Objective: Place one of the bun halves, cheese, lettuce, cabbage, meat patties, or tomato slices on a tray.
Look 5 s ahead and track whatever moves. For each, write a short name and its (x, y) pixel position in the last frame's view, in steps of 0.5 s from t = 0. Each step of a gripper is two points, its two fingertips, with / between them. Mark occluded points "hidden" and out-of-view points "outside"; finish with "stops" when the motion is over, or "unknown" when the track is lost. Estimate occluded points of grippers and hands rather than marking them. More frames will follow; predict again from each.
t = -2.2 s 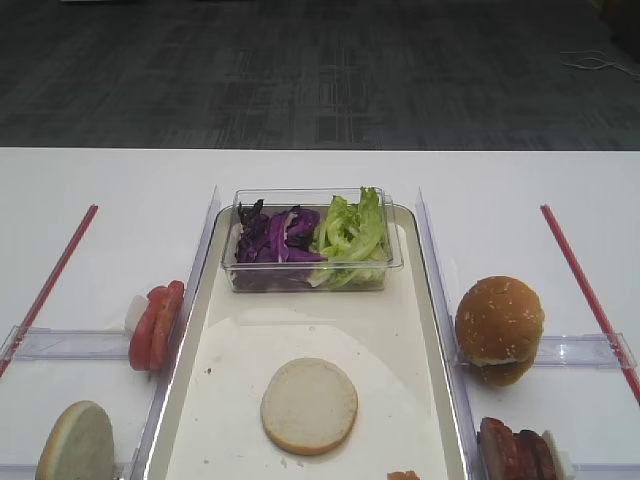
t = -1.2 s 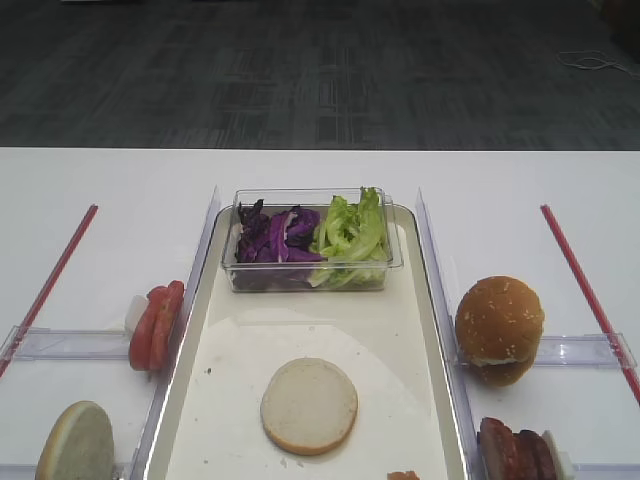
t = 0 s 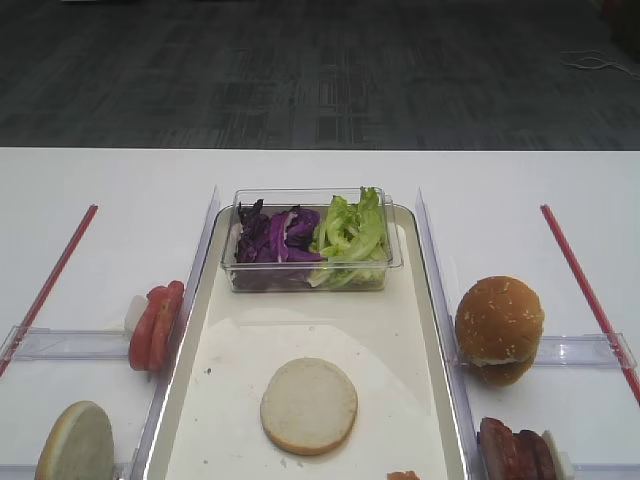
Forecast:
robot's left gripper: outside outside outside outside (50, 220)/(92, 220) (122, 242)/(160, 243) (142, 266)/(179, 267) (160, 289)/(195, 290) (166, 300)/(200, 301) (162, 297)/(195, 297) (164, 312)/(197, 312)

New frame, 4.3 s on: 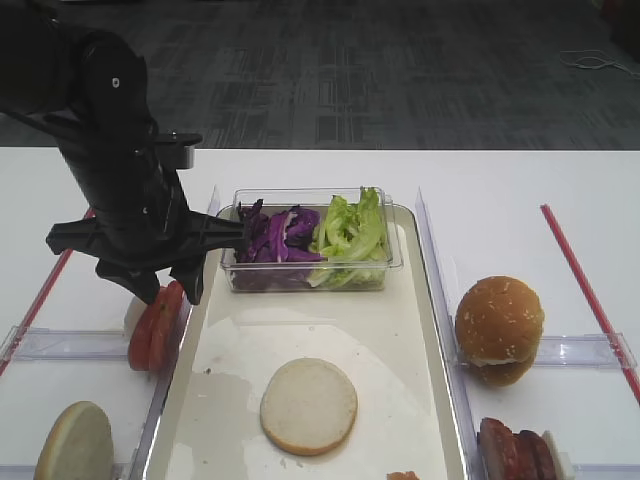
red tomato slices: (164, 325) (164, 325) (164, 325) (164, 325) (164, 325) (164, 325) (164, 325) (164, 325) (158, 307) (152, 287) (153, 275)
robot's left gripper: (161, 297)/(195, 297) (162, 307)/(195, 306) (165, 316)/(198, 316) (167, 316)/(191, 316) (165, 314)/(182, 314) (164, 314)/(171, 315) (165, 315)/(169, 315) (166, 315)/(168, 315) (161, 303)/(163, 303) (154, 280)/(156, 280) (141, 252)/(142, 252)

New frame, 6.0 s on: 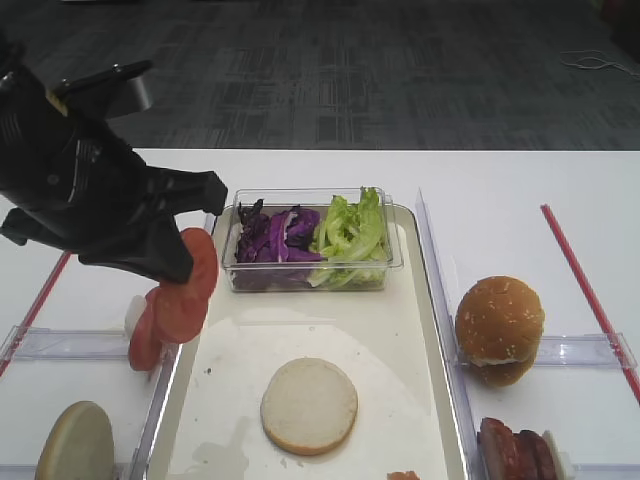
red tomato slices: (186, 285) (215, 300) (242, 291) (275, 285) (282, 322) (295, 356) (310, 371) (307, 368) (305, 375) (309, 375) (316, 379)
robot's left gripper: (183, 273)/(184, 272) (219, 301)/(220, 301) (228, 304)/(230, 304) (269, 270)/(270, 270) (276, 309)/(277, 309) (289, 343)/(290, 342) (308, 356)/(309, 356) (298, 352)/(298, 352) (298, 364)/(299, 363) (303, 367)/(304, 367) (305, 375)/(305, 374)

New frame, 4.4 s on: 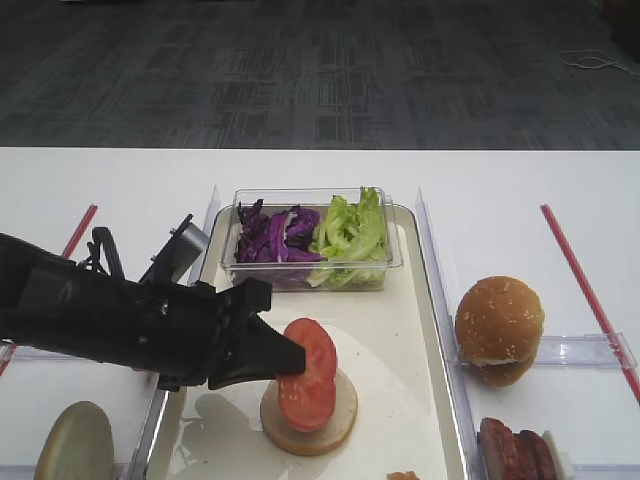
red tomato slices: (307, 374) (315, 378) (317, 382) (315, 387) (307, 396) (303, 397) stops
robot's left gripper: (301, 363)/(302, 363) (303, 378)/(304, 377) (312, 375)/(312, 375) (310, 376)/(310, 375) (299, 384)/(321, 366) (295, 385)/(319, 366) (289, 373)/(313, 354) (281, 367)/(306, 349) (279, 335)/(307, 320) (267, 299)/(298, 288) (218, 285)/(251, 278)

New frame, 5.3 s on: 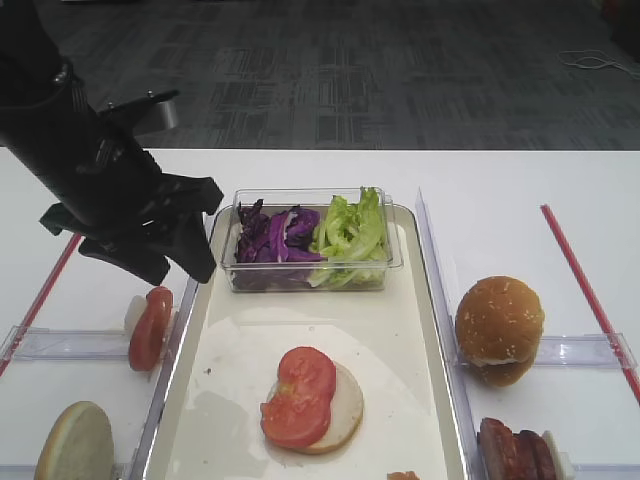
robot's left gripper: (171, 277)/(206, 274) (123, 276)/(159, 273) (46, 276)/(84, 274) outside/(28, 275) outside/(4, 261) outside outside outside outside outside outside

